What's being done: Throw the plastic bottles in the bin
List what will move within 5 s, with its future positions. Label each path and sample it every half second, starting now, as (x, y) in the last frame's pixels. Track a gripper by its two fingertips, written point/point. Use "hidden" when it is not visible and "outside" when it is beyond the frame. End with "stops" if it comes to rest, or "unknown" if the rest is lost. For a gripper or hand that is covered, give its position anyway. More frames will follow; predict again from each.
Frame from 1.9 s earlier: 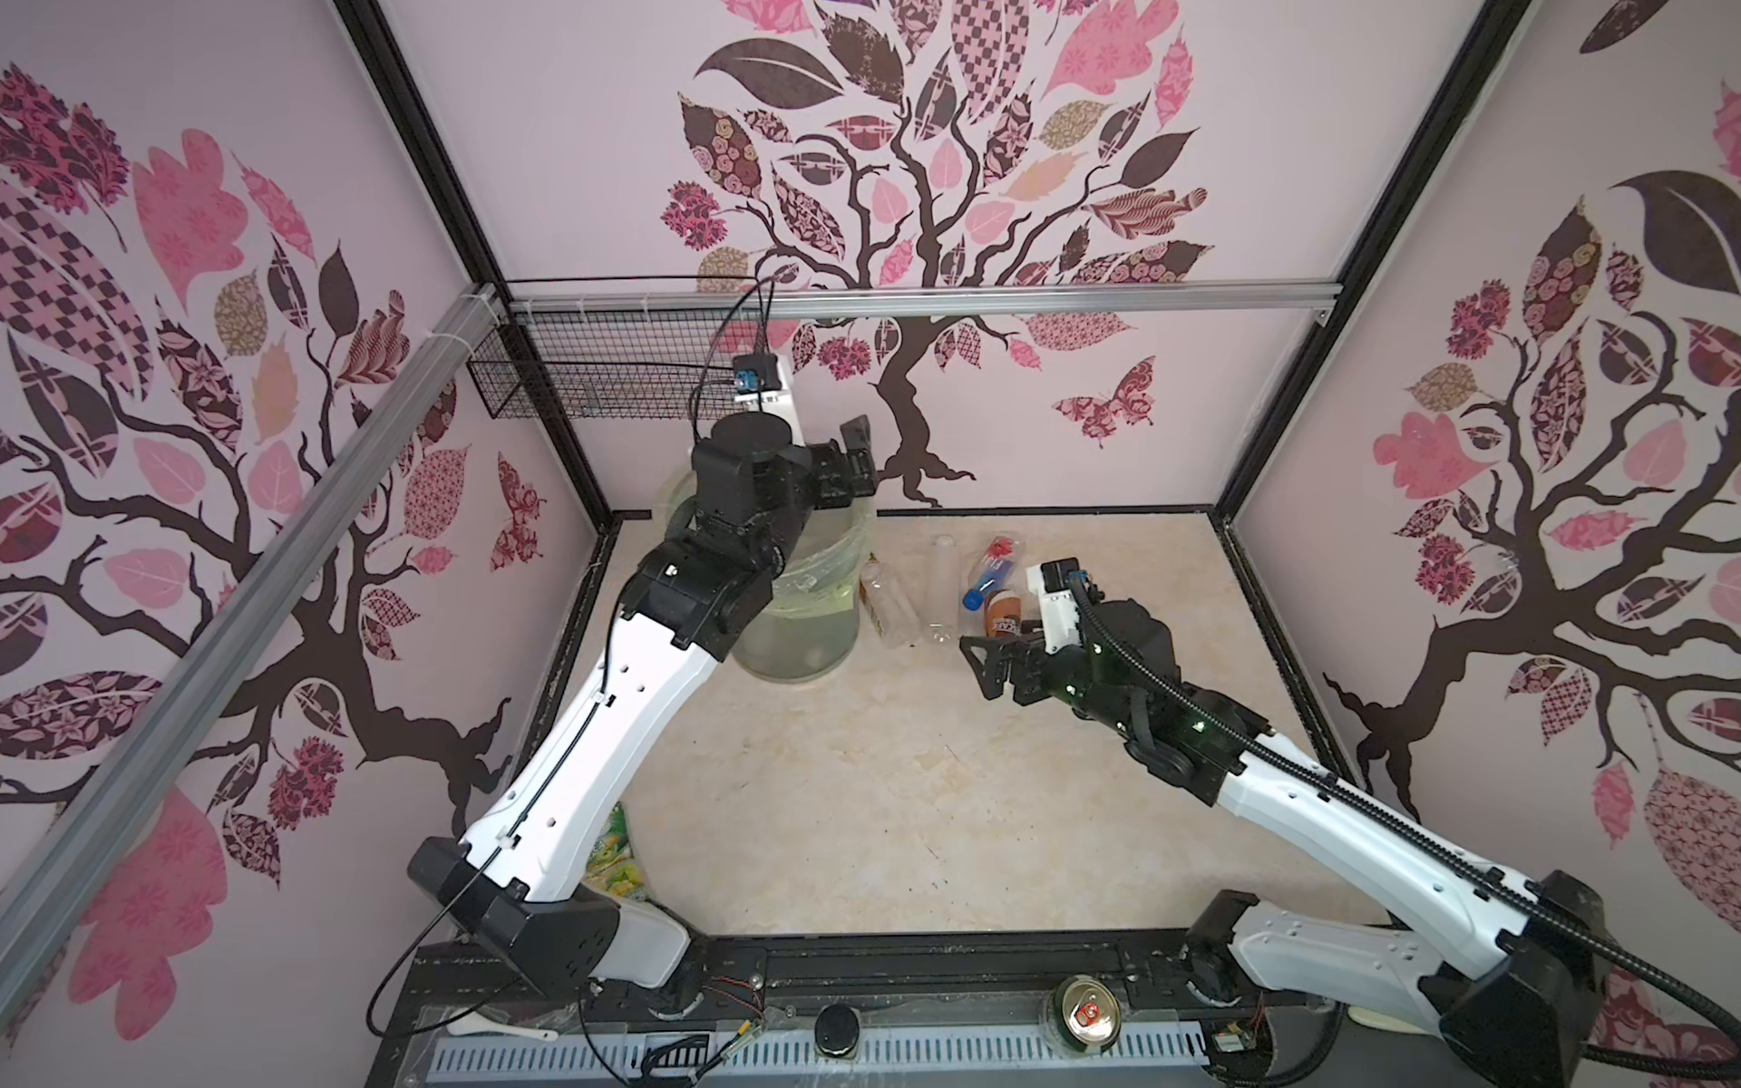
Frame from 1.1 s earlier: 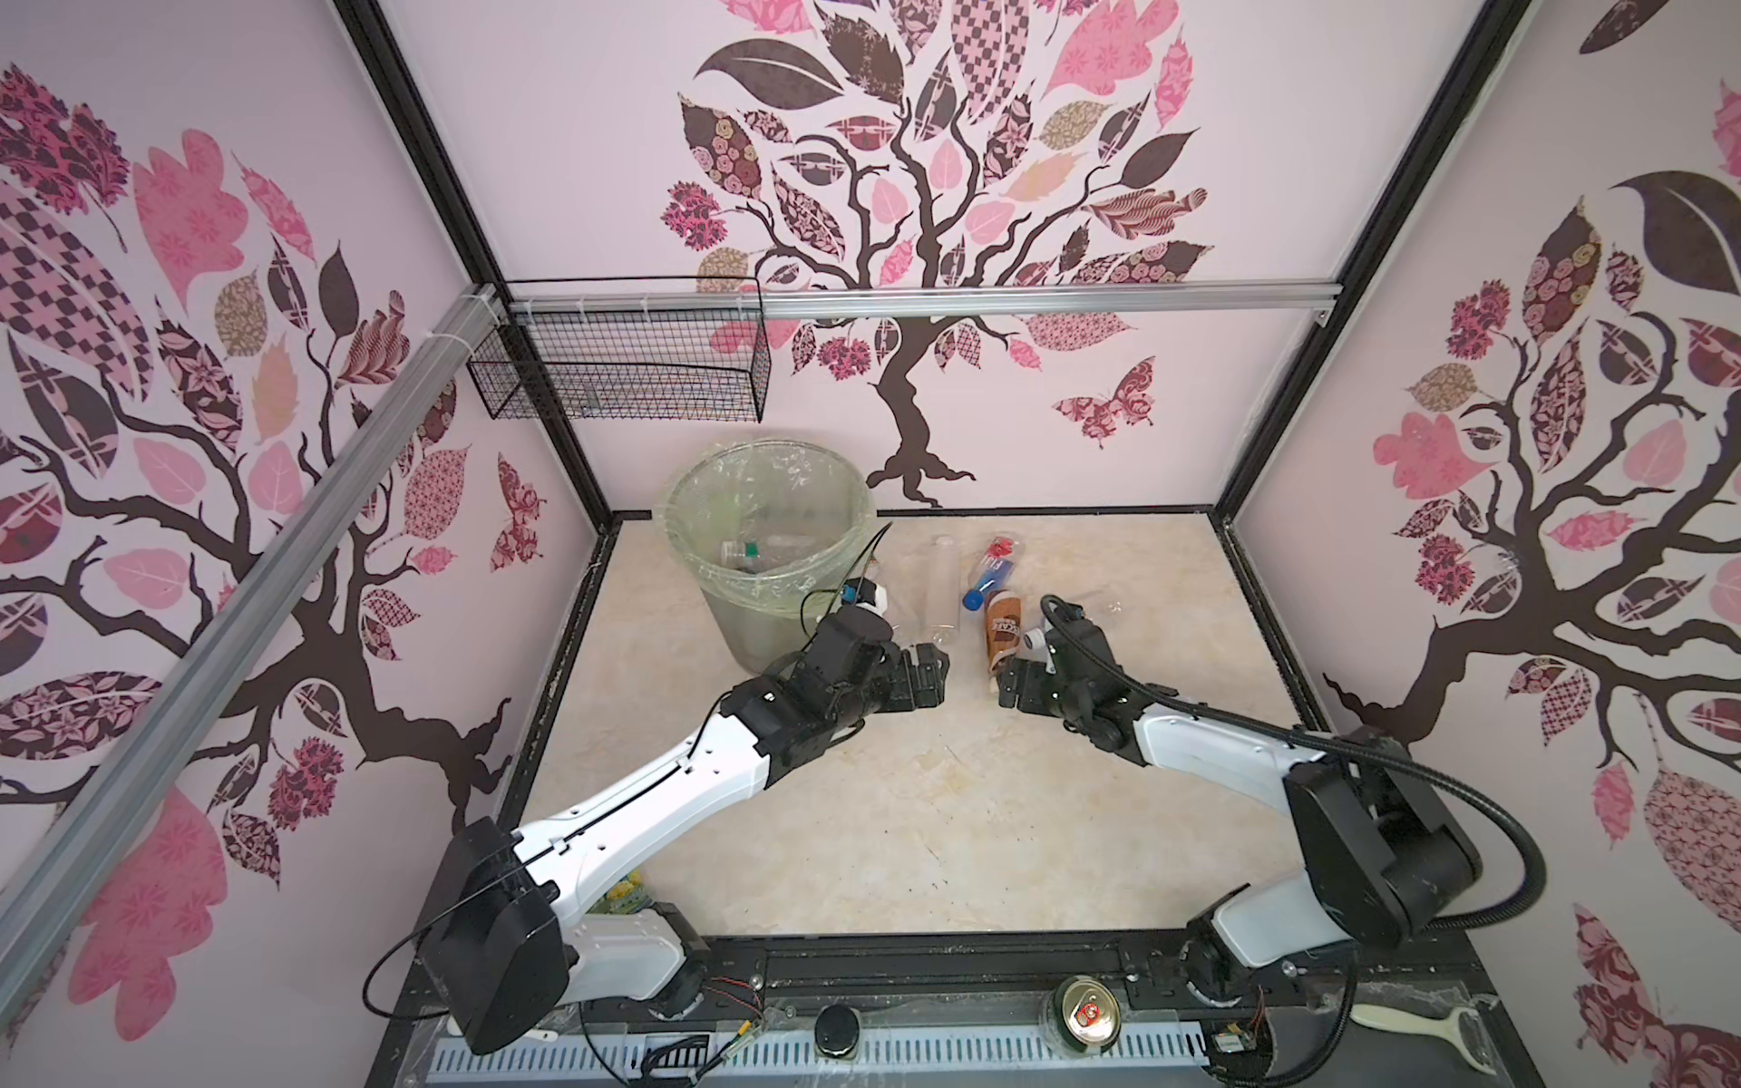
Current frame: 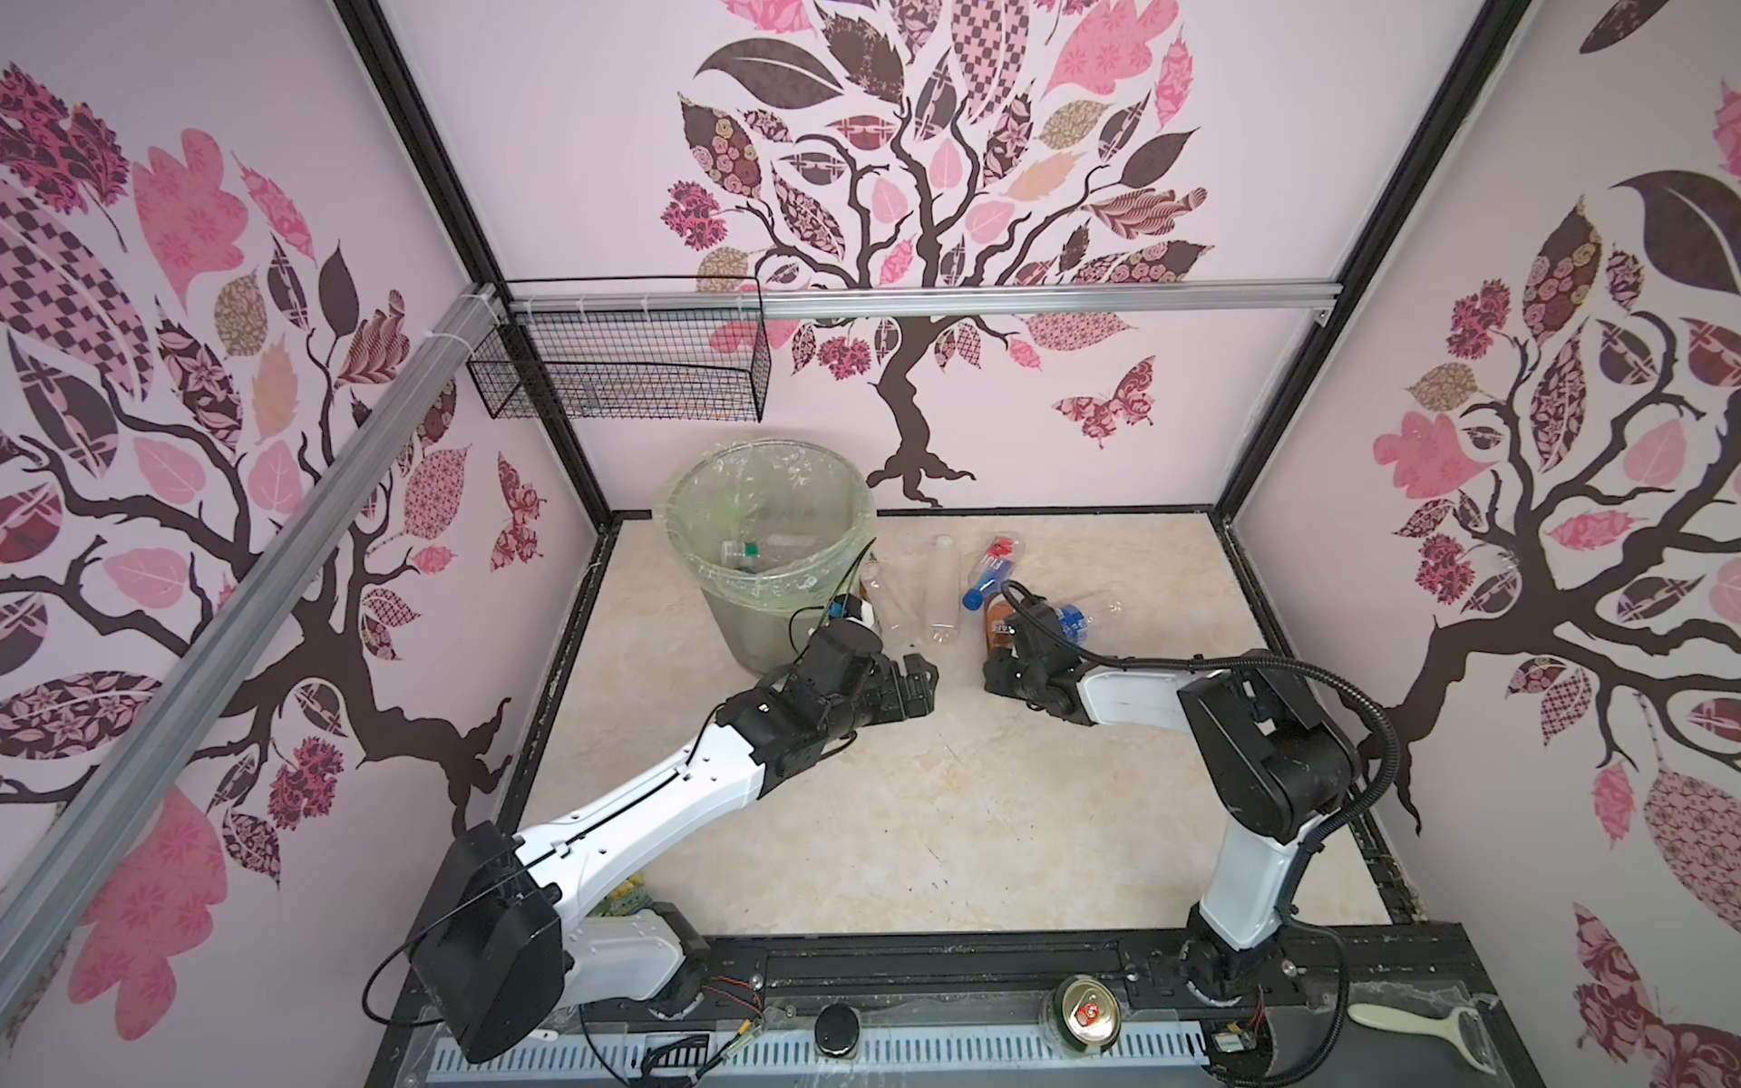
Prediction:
brown drink bottle: (1001, 639) (998, 650) (998, 639) (977, 634) (968, 631) (963, 628) (950, 615) (905, 542) (809, 379) hidden hidden
robot's left gripper: (873, 684)/(936, 674) (864, 683)/(928, 671) (884, 620)/(951, 604) (908, 609)/(971, 592) (924, 604)/(978, 588) (938, 599)/(978, 587) (929, 596)/(964, 586) (870, 469)/(914, 463) (755, 310)/(815, 306) (712, 398)/(789, 383) (726, 417)/(807, 399)
robot's right gripper: (985, 668)/(1006, 672) (985, 688)/(1007, 690) (983, 678)/(1005, 679) (965, 688)/(985, 685) (955, 683)/(975, 679) (951, 678)/(971, 674) (945, 677)/(981, 671) (949, 652)/(1002, 641) (931, 589)/(985, 575) (920, 614)/(973, 600) (929, 628)/(983, 616)

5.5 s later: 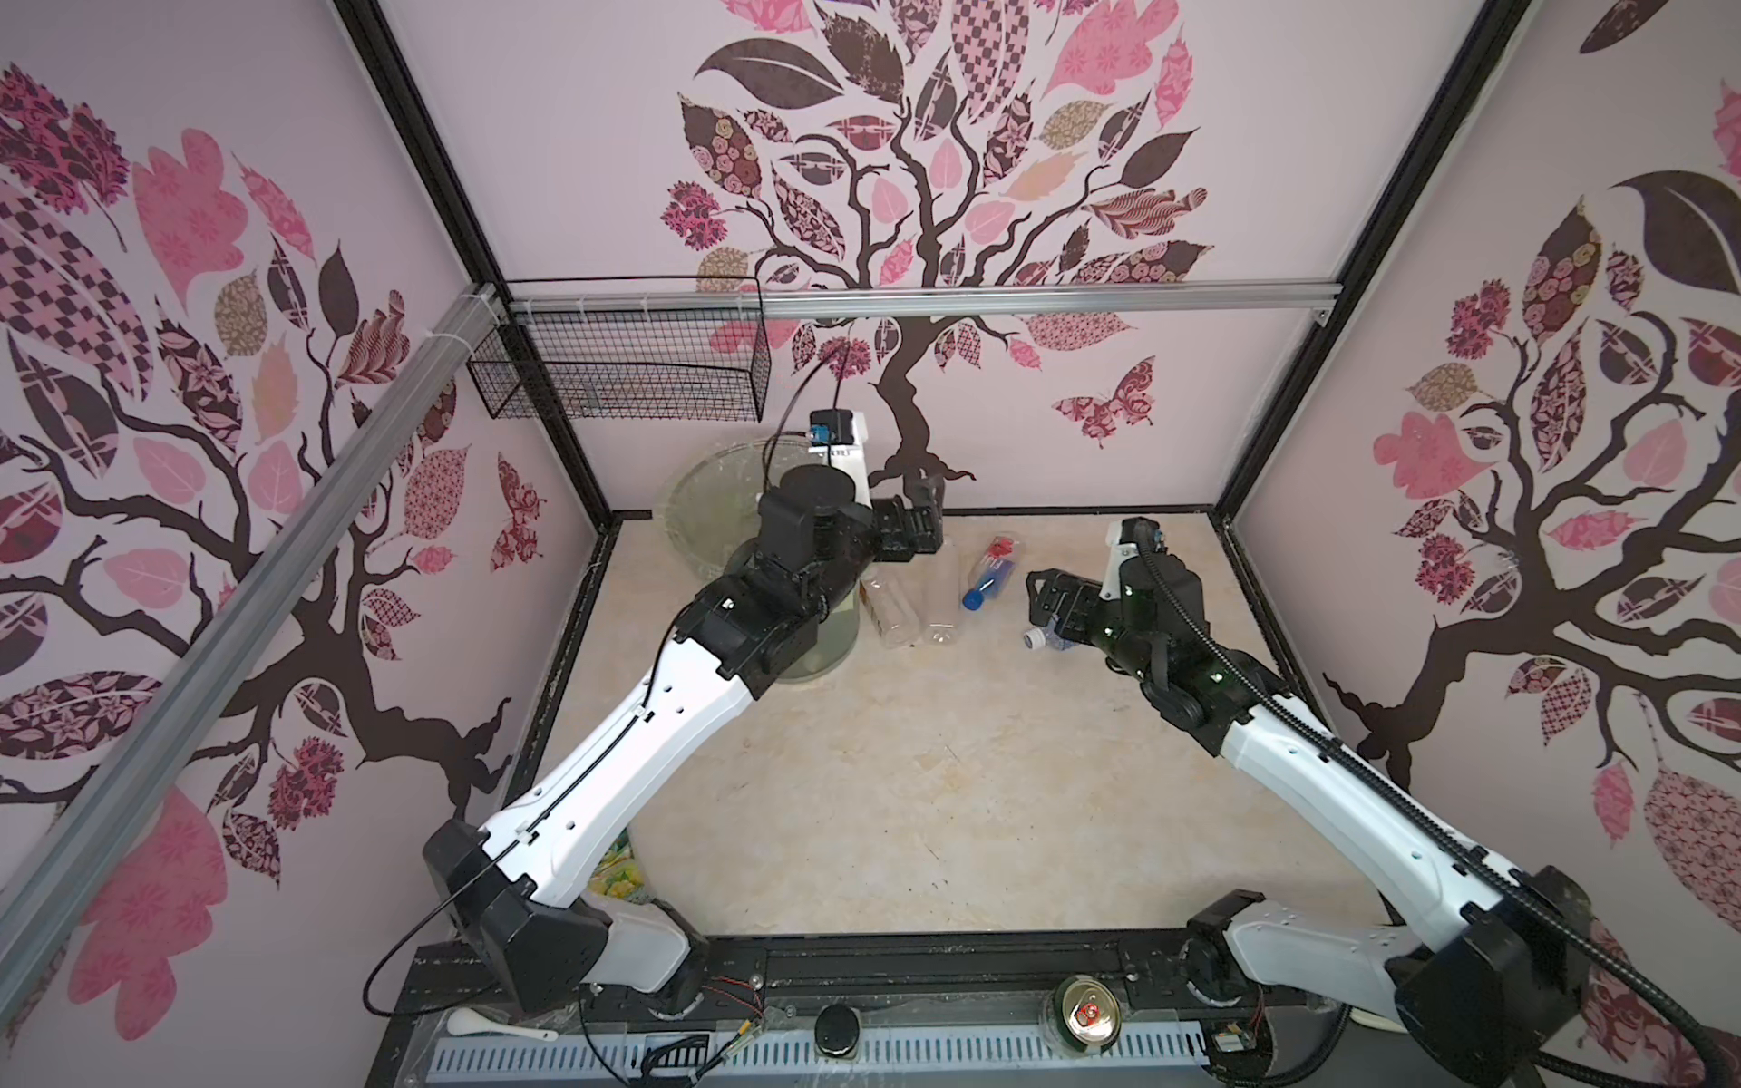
clear bottle with blue label: (1077, 620) (1077, 620) (1077, 621) (1074, 624) (1069, 639) (1058, 648) (1031, 622) (1017, 612) stops
robot's left gripper: (861, 483)/(940, 481) (918, 588)/(991, 597) (940, 614)/(1008, 623) (938, 617)/(1006, 624) (918, 632)/(987, 635) (906, 657)/(973, 652) (941, 670)/(1006, 666) (955, 658)/(1020, 653) (968, 644)/(1029, 638) (980, 641)/(1030, 636) (987, 641)/(1027, 639)
robot's right gripper: (1027, 579)/(1089, 595) (1067, 589)/(1124, 622) (1066, 605)/(1118, 639) (1054, 602)/(1100, 634) (1052, 608)/(1080, 628) (1052, 651)/(1079, 670) (1027, 587)/(1050, 603) (1008, 591)/(1030, 607) stops

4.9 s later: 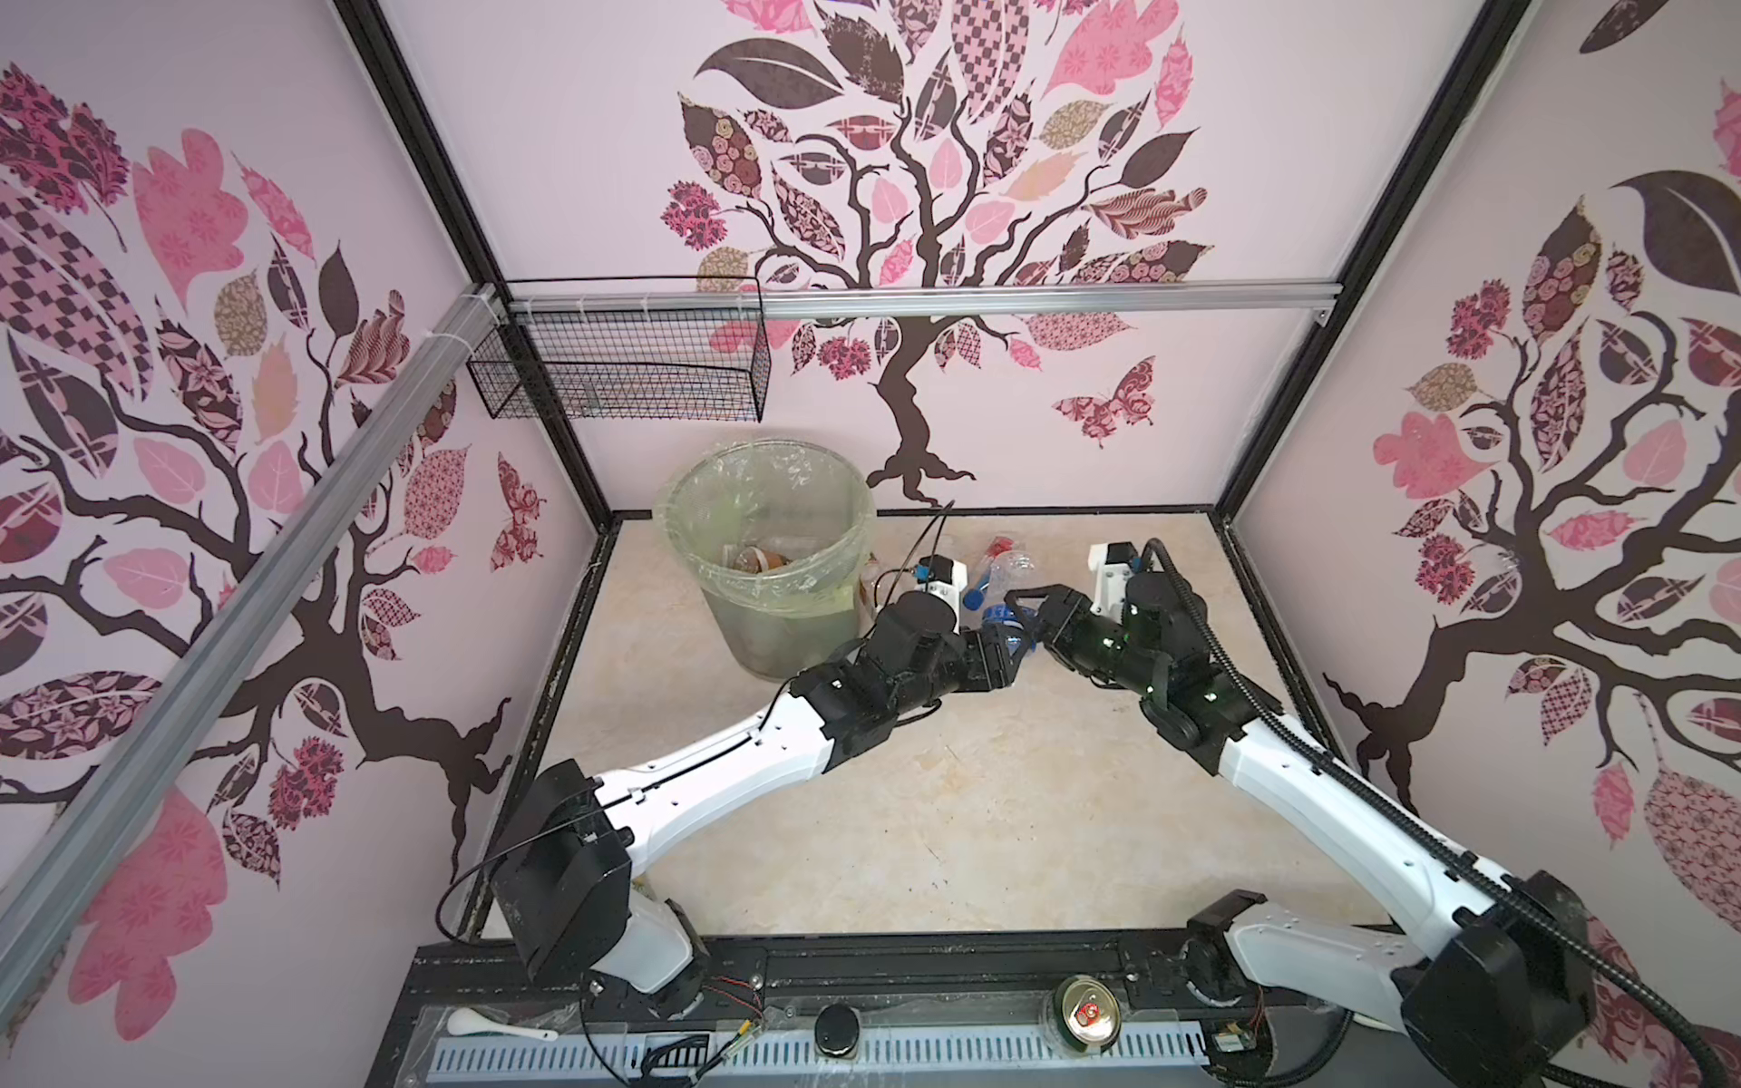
clear bottle with blue label: (1009, 612) (1009, 612) (1004, 612) (996, 615) (907, 567) (733, 370) (731, 387) (762, 552) hidden (762, 552) (762, 552)
robot's left gripper: (986, 642)/(1027, 639) (985, 641)/(1030, 639) (987, 641)/(1027, 640) (980, 645)/(1019, 644) (890, 601)/(934, 602) (717, 410)/(777, 406) (725, 432)/(788, 425) (749, 493)/(827, 487) (806, 514)/(885, 518) (845, 612)/(913, 614) (850, 640)/(915, 638)
robot's right gripper: (1005, 597)/(1025, 615) (1006, 596)/(1025, 616) (999, 597)/(1018, 617) (999, 586)/(1032, 618) (1022, 568)/(1059, 596) (994, 522)/(1040, 520) (981, 552)/(1030, 551) (977, 565)/(1025, 564) (961, 578)/(1017, 582) (947, 607)/(999, 617) (921, 591)/(968, 598)

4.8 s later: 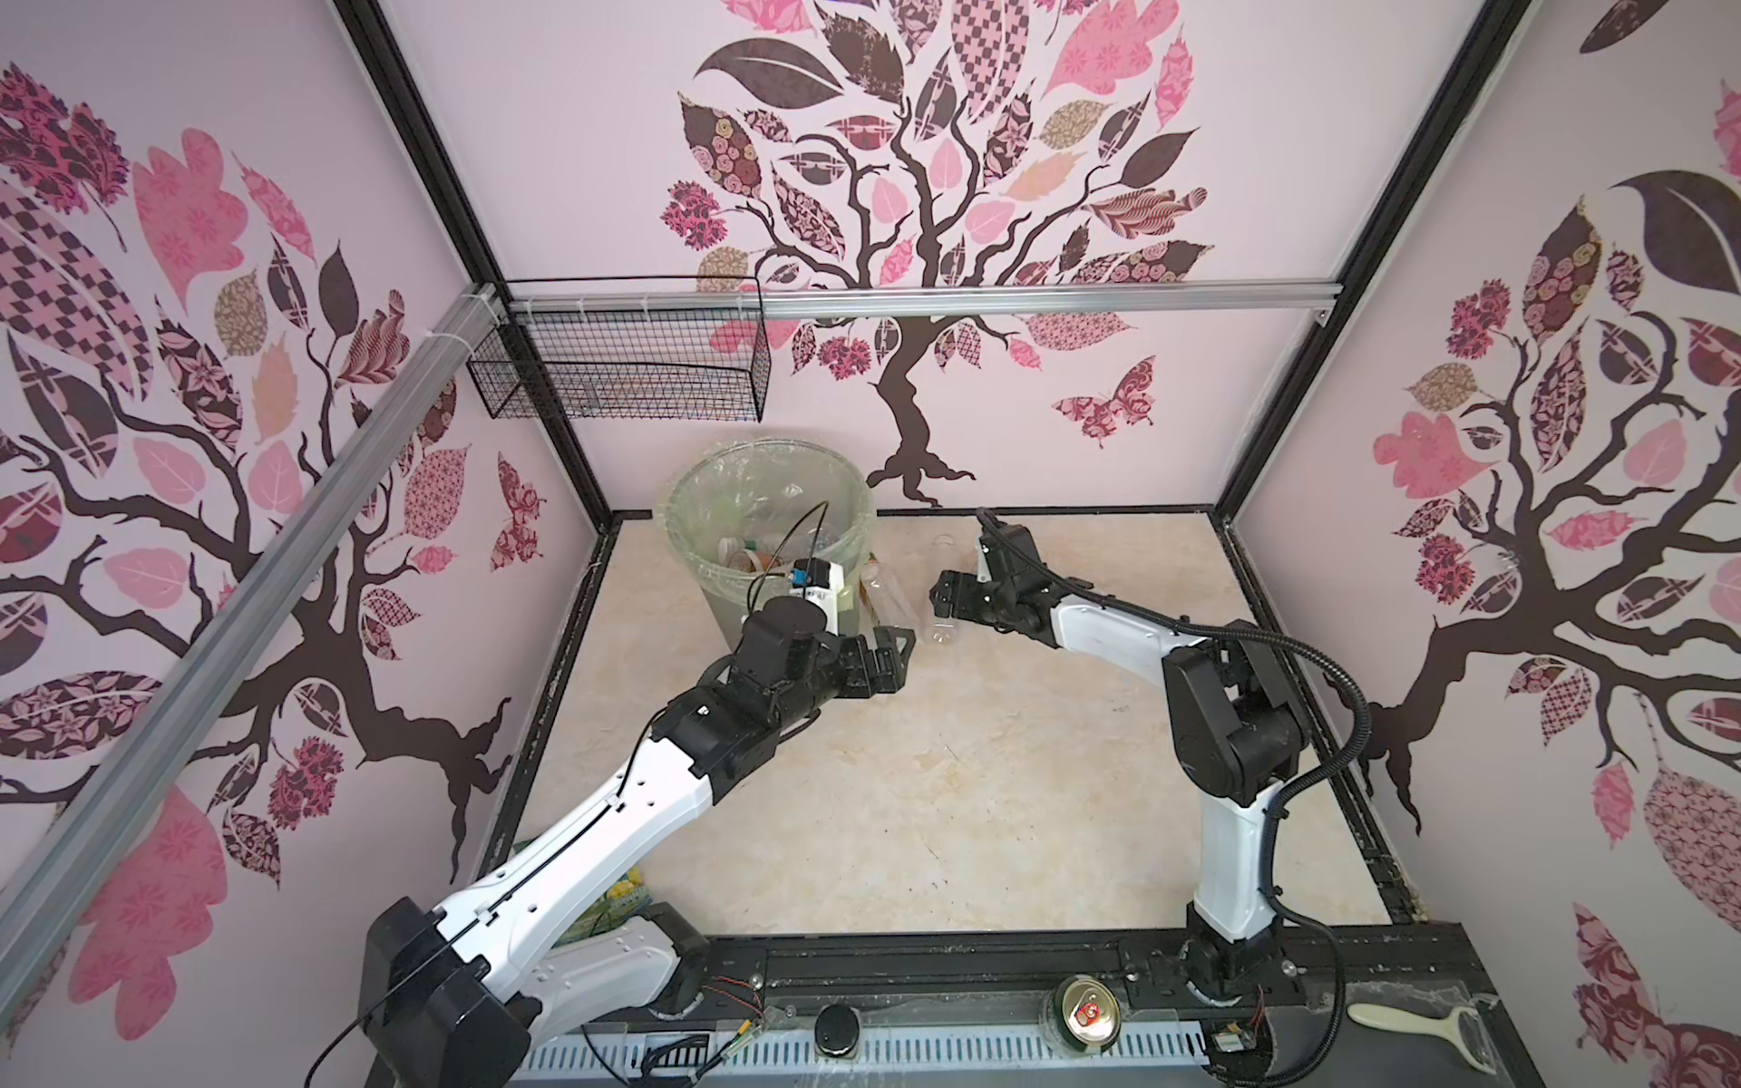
clear bottle with yellow label: (941, 590) (941, 590) (942, 591) (945, 594) (955, 604) (969, 634) (969, 643) (972, 637) (978, 620) (982, 602) (979, 600)
robot's left gripper: (849, 639)/(914, 638) (851, 640)/(916, 639) (850, 639)/(915, 638) (847, 643)/(911, 642) (844, 647)/(908, 644) (844, 652)/(907, 646) (839, 673)/(901, 663) (843, 678)/(904, 666) (877, 657)/(935, 638) (921, 596)/(979, 575) (938, 586)/(986, 568)
robot's right gripper: (930, 594)/(977, 603) (914, 596)/(958, 600) (922, 604)/(964, 604) (924, 611)/(961, 610) (935, 622)/(966, 620) (954, 660)/(989, 657) (965, 697)/(1010, 691) (971, 697)/(1006, 692) (975, 684)/(1010, 678) (976, 669)/(1009, 662) (975, 669)/(1006, 662)

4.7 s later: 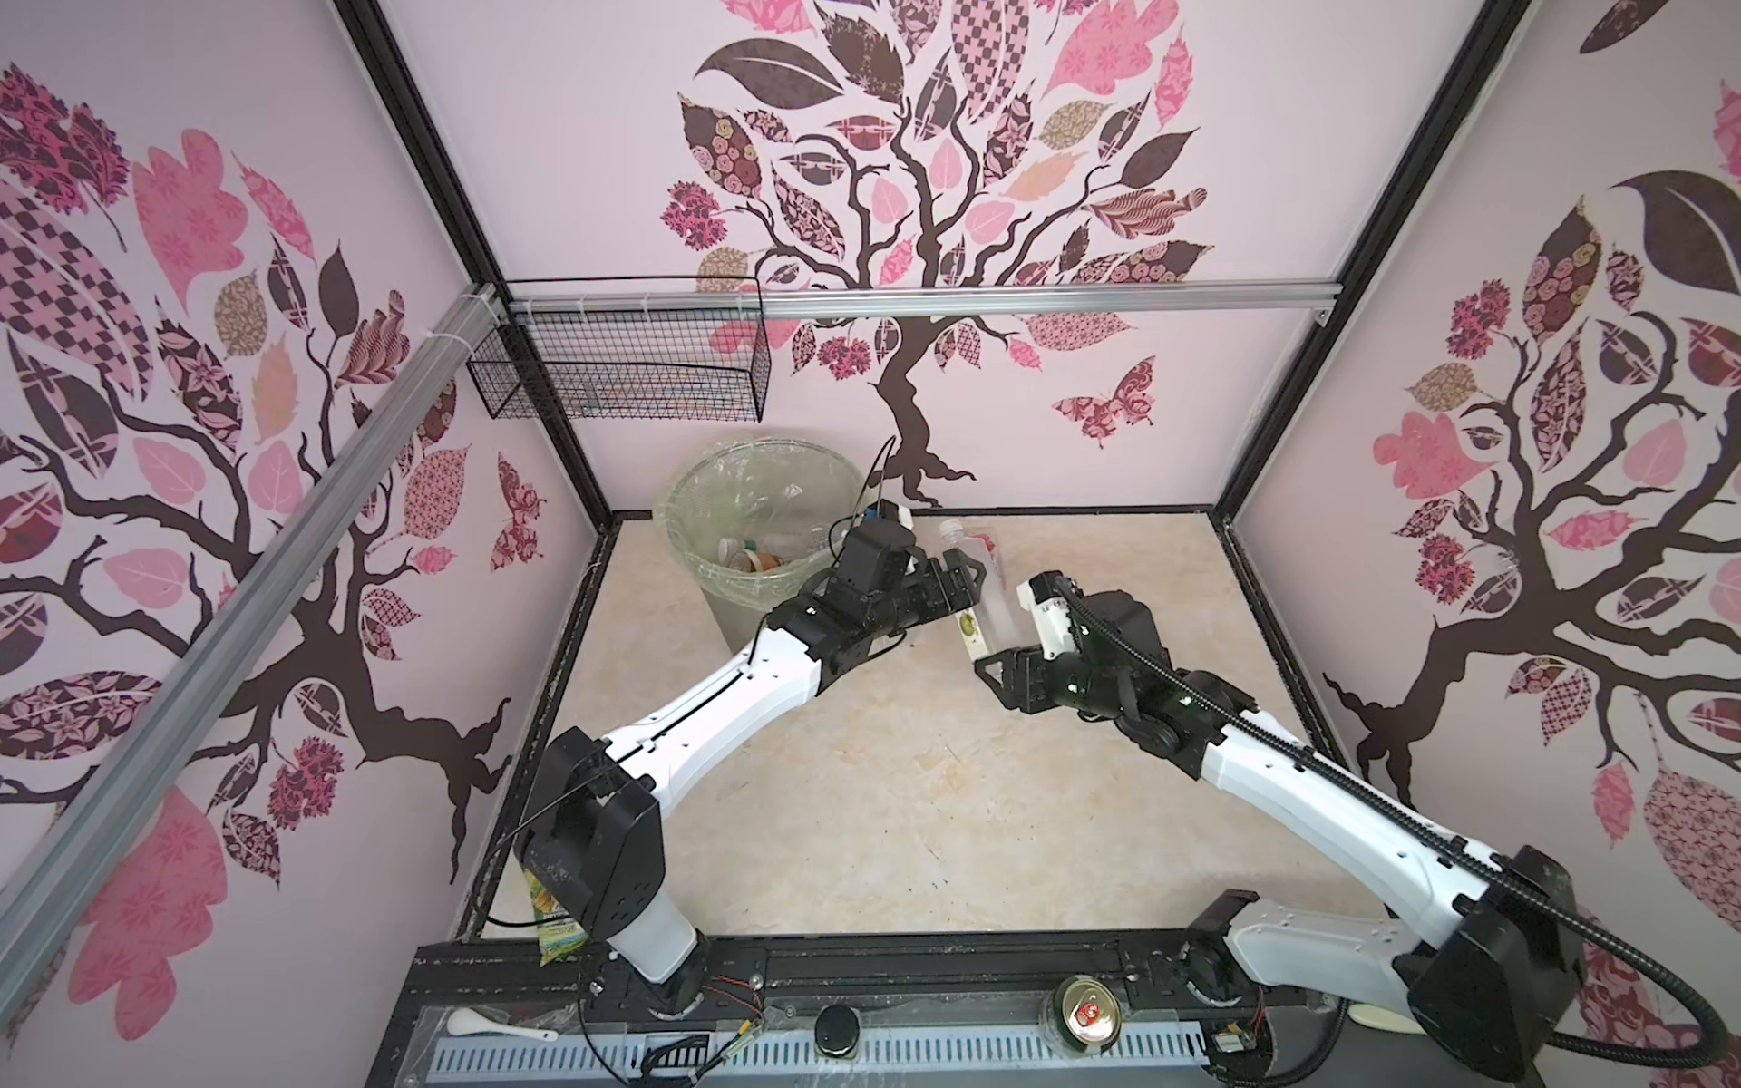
clear bottle with yellow label: (982, 598) (977, 601) (966, 596) (874, 492) (783, 388) (771, 440) (779, 531) hidden hidden (783, 547) (783, 547)
robot's left gripper: (928, 590)/(982, 570) (948, 585)/(990, 568) (951, 583)/(984, 572) (916, 517)/(955, 514) (776, 368)/(831, 370) (686, 320)/(755, 315) (721, 414)/(804, 406) (799, 433)/(881, 435) (864, 554)/(932, 558) (837, 637)/(894, 628) (816, 673)/(872, 659)
robot's right gripper: (975, 667)/(1008, 660) (972, 670)/(1003, 663) (969, 666)/(1008, 657) (980, 640)/(1034, 625) (971, 571)/(1024, 555) (960, 587)/(1010, 575) (959, 593)/(1009, 581) (966, 605)/(1021, 596) (978, 591)/(1035, 592) (901, 646)/(955, 639) (877, 621)/(930, 614)

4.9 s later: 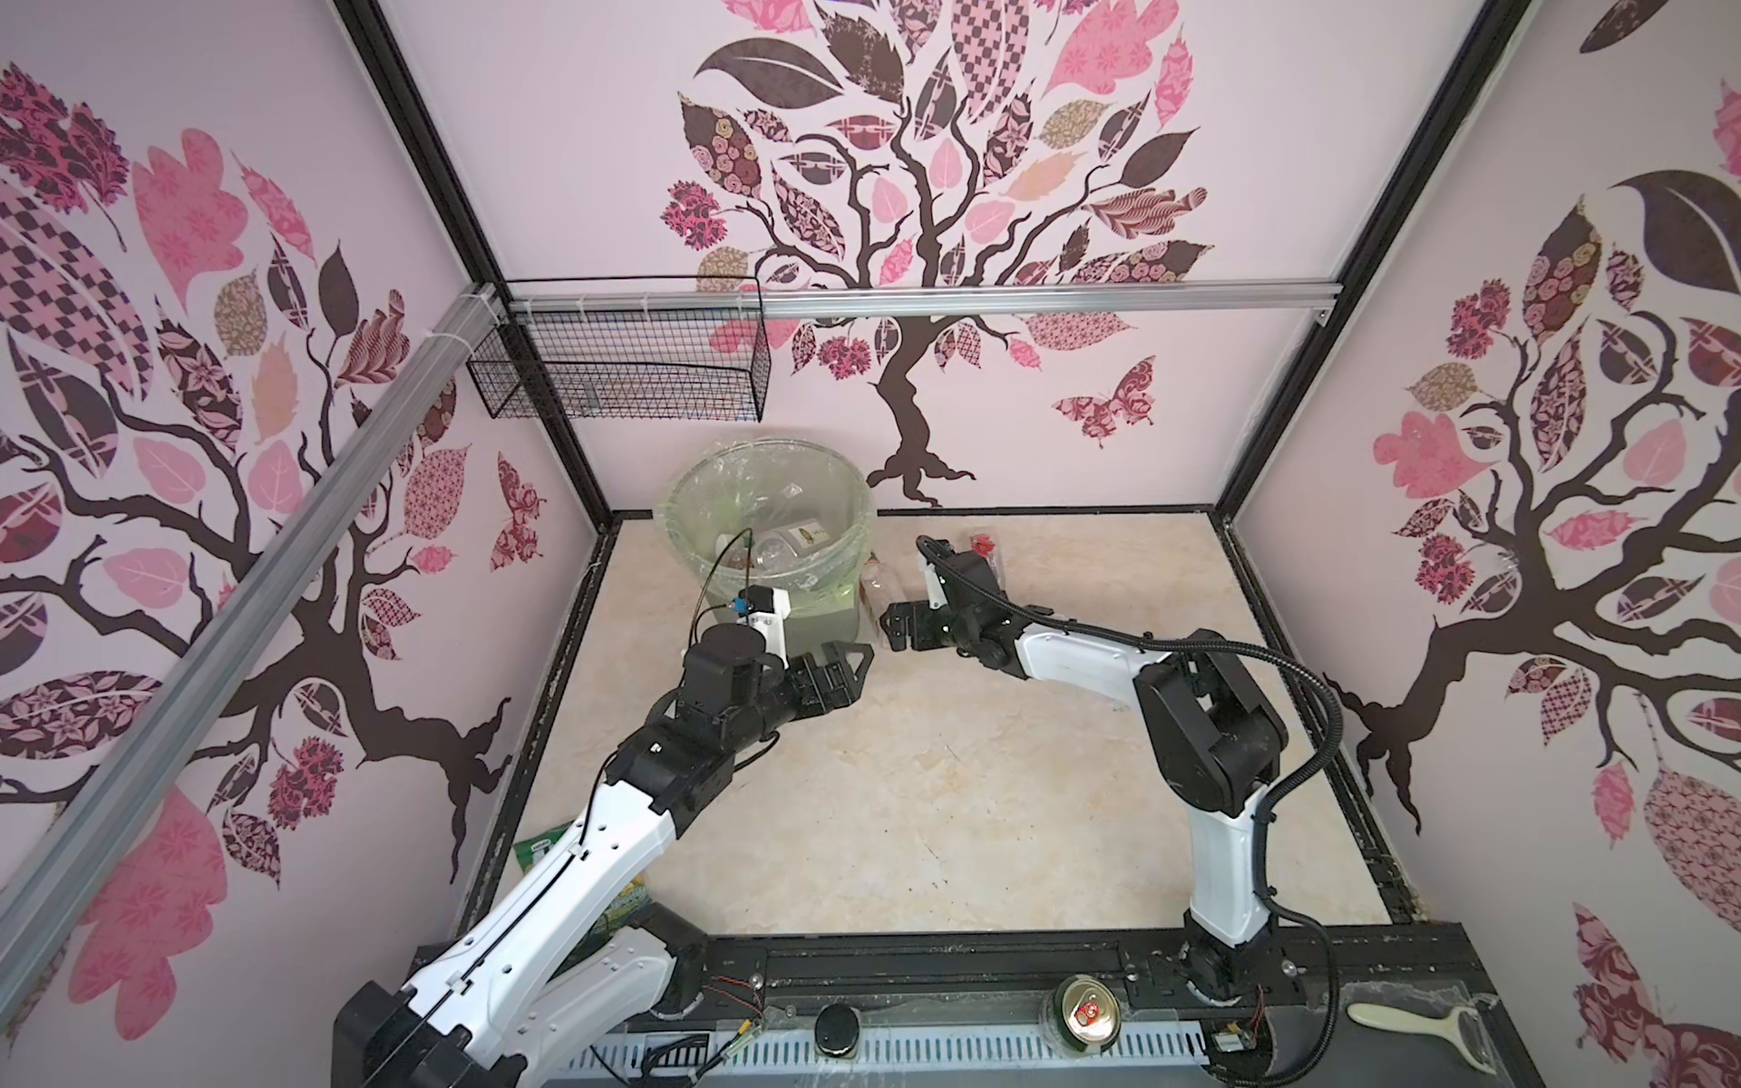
clear bottle with red and green label: (887, 601) (887, 599) (909, 613) (945, 638) (981, 653) (1005, 636) (1012, 631) (1014, 631) (1013, 629) (991, 598) (921, 503)
robot's left gripper: (817, 667)/(873, 654) (815, 680)/(870, 664) (805, 687)/(861, 670) (805, 692)/(859, 674) (868, 724)/(927, 715) (934, 655)/(993, 640) (968, 637)/(1027, 622) (977, 622)/(1026, 609) (984, 624)/(1021, 613) (962, 587)/(1004, 583) (896, 490)/(945, 491)
robot's right gripper: (880, 621)/(933, 614) (868, 621)/(919, 616) (879, 627)/(913, 626) (916, 664)/(950, 662) (978, 710)/(1014, 706) (991, 690)/(1027, 686) (995, 677)/(1028, 673) (997, 682)/(1029, 677) (999, 690)/(1033, 685) (998, 680)/(1049, 667) (1004, 616)/(1059, 599)

